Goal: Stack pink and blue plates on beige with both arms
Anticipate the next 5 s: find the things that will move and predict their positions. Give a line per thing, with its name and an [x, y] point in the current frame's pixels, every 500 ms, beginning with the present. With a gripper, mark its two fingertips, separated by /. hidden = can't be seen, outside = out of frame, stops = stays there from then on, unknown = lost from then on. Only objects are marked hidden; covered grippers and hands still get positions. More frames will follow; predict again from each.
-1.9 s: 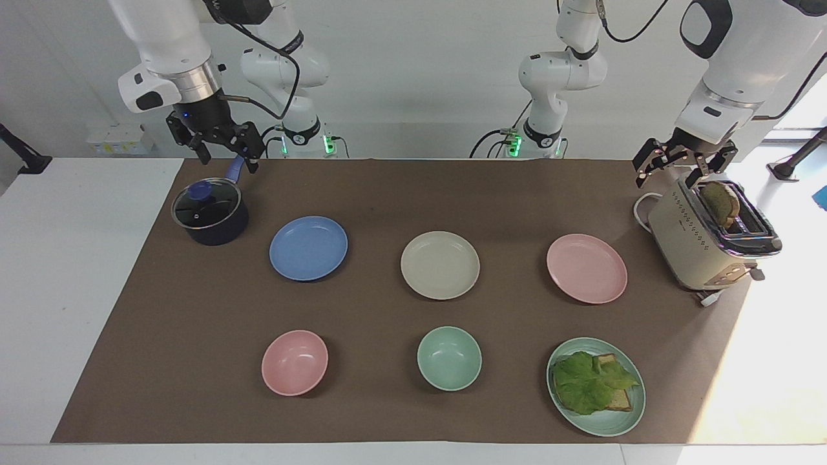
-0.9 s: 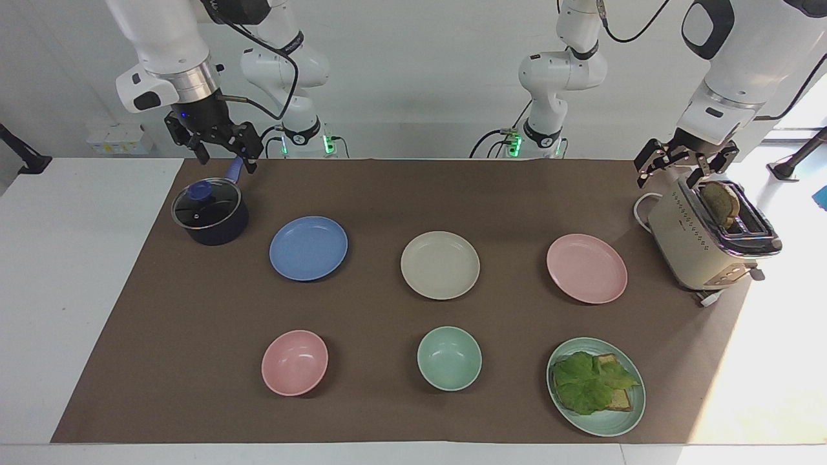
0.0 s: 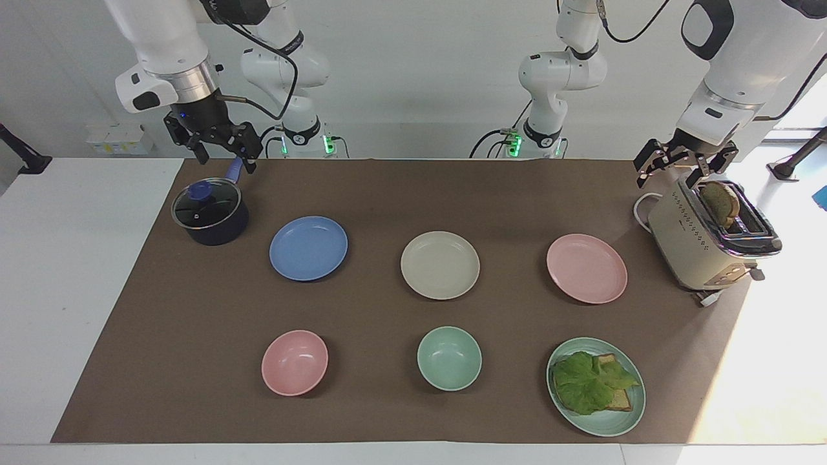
pink plate: [587, 269] [587, 269] [587, 269] [587, 269] [587, 269] [585, 266] [577, 254] [522, 246] [454, 259] [441, 264] [441, 265]
robot's left gripper: [643, 184]/[689, 184] [638, 188]/[682, 187] [637, 205]/[679, 204] [619, 250]/[654, 248] [607, 258]/[639, 256] [608, 257]/[623, 256] [617, 243]/[619, 243] [549, 228]/[551, 228] [480, 243]/[481, 243] [474, 254]/[490, 250] [547, 266]/[579, 258]

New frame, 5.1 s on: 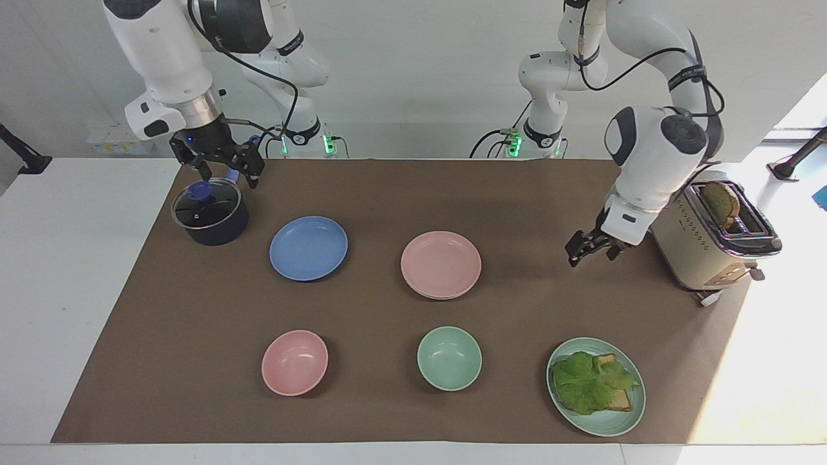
blue plate: [309, 248] [309, 248] [310, 249] [314, 251] [334, 248] [380, 244] [429, 246] [440, 260] stops
robot's left gripper: [573, 263]/[608, 256] [633, 205]/[676, 202] [637, 191]/[680, 188] stops
robot's right gripper: [209, 177]/[252, 184] [244, 231]/[281, 234] [258, 242]/[288, 245] [275, 246]/[285, 246] [287, 239]/[288, 239] [341, 232]/[342, 232] [391, 237]/[392, 237] [401, 245]/[407, 246] [383, 240]/[414, 243] [293, 208]/[329, 217] [211, 175]/[253, 186]

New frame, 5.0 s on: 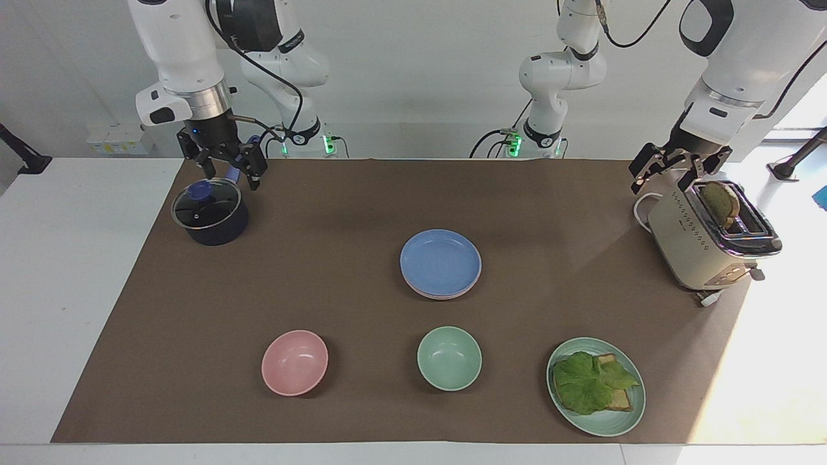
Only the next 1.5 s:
robot's right gripper: [213, 176]/[254, 186] [195, 159]/[241, 167] [198, 162]/[245, 170] [202, 162]/[248, 168]

